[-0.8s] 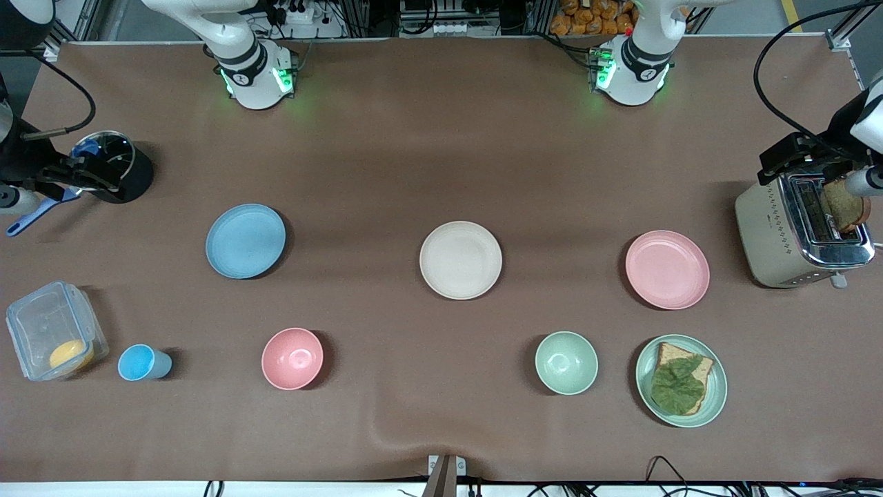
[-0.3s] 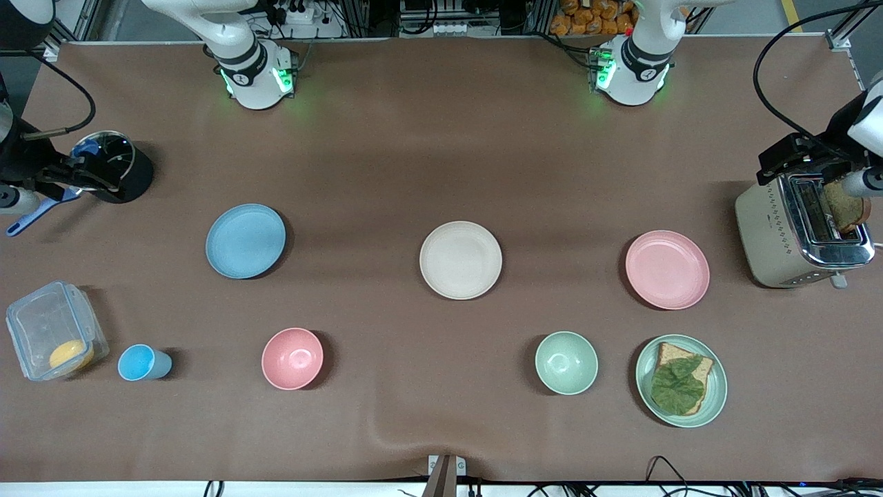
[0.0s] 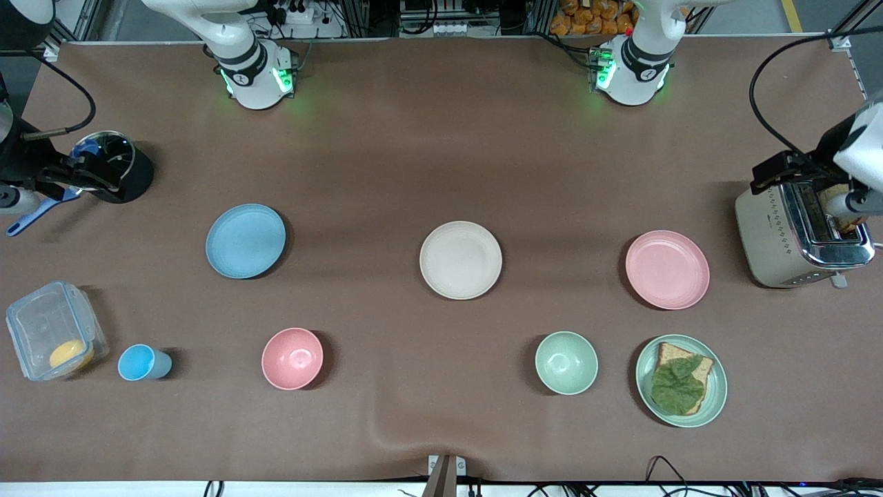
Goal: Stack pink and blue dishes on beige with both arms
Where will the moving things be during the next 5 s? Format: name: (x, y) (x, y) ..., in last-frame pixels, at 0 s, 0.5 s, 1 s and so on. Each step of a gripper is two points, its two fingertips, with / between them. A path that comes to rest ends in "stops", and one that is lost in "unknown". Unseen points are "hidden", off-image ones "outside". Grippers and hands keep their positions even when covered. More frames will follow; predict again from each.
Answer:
pink plate: (666, 269) (666, 269) (666, 269) (666, 269) (665, 269) (661, 269) (657, 269) (619, 267) (546, 262) (472, 257) (462, 258)
blue plate: (246, 240) (246, 240) (246, 240) (246, 240) (246, 240) (248, 241) (249, 241) (248, 241) (244, 240) (241, 239) (271, 238)
robot's left gripper: (755, 191)/(811, 188) (741, 222)/(790, 217) (706, 244)/(747, 239) (699, 254)/(735, 247) (694, 256)/(726, 251) (688, 257)/(714, 252) (695, 258)/(698, 258) (661, 252)/(662, 251) (576, 248)/(578, 248) (499, 248)/(501, 247) (499, 253)/(500, 253)
robot's right gripper: (65, 196)/(121, 195) (78, 213)/(129, 215) (126, 233)/(169, 233) (144, 242)/(182, 237) (170, 249)/(203, 243) (188, 253)/(219, 246) (207, 252)/(223, 248) (217, 248)/(220, 248) (213, 247)/(214, 246) (202, 245)/(203, 244) (223, 244)/(224, 244)

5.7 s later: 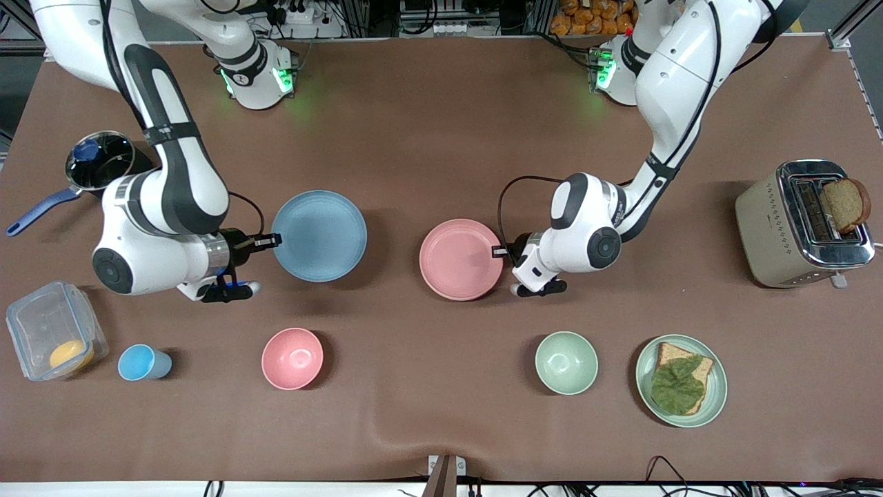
blue plate: (319, 236) (347, 231) (395, 235) (421, 243) (446, 251) (462, 257) stops
robot's left gripper: (496, 251)/(497, 251) (487, 258)/(508, 257) (577, 256)/(620, 254) (671, 231)/(723, 227) (712, 212)/(771, 205) (737, 205)/(799, 200) (736, 205)/(798, 201) (735, 200)/(796, 196) (733, 188)/(793, 186) (737, 186)/(798, 184) (739, 185)/(800, 183)
robot's right gripper: (278, 238)/(279, 238) (305, 232)/(307, 232) (355, 234)/(356, 234) (406, 243)/(408, 243) (419, 250)/(421, 250) (422, 251)/(429, 252) (402, 260)/(431, 263) (329, 275)/(362, 280) (209, 262)/(247, 267) (131, 231)/(178, 236) (64, 176)/(117, 183)

